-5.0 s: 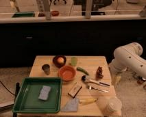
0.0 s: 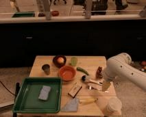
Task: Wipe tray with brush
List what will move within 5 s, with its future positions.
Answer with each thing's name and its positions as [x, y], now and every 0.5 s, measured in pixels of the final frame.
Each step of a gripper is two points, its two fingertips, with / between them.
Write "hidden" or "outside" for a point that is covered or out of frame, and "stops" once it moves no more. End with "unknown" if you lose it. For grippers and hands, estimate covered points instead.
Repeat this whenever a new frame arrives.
robot's right gripper: [104, 90]/[102, 74] [103, 91]/[101, 75] [102, 92]/[101, 76] [101, 92]/[100, 76] [100, 93]/[100, 77] [99, 93]/[99, 78] [99, 94]/[98, 79] [98, 95]/[97, 80] [98, 93]/[96, 78] [100, 91]/[94, 77] [101, 91]/[95, 78]

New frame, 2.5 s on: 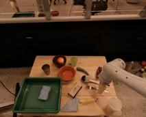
robot's right gripper: [99, 93]/[99, 78] [99, 94]/[98, 79] [98, 95]/[97, 80] [98, 93]/[96, 78] [100, 91]/[94, 77] [101, 91]/[95, 78] [100, 91]/[93, 78] [101, 90]/[93, 79] [101, 90]/[93, 79] [99, 88]/[94, 81] [97, 85]/[96, 83]

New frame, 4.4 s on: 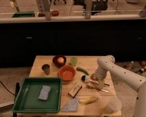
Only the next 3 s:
white dish brush with black bristles: [94, 81] [94, 83] [94, 84] [93, 84] [91, 84] [89, 84] [87, 84]
robot's right gripper: [100, 89]/[93, 80] [97, 85]/[95, 82] [97, 84]/[97, 84] [96, 84]/[96, 83] [96, 82]/[95, 81] [95, 82]/[94, 81] [93, 82]/[92, 81]

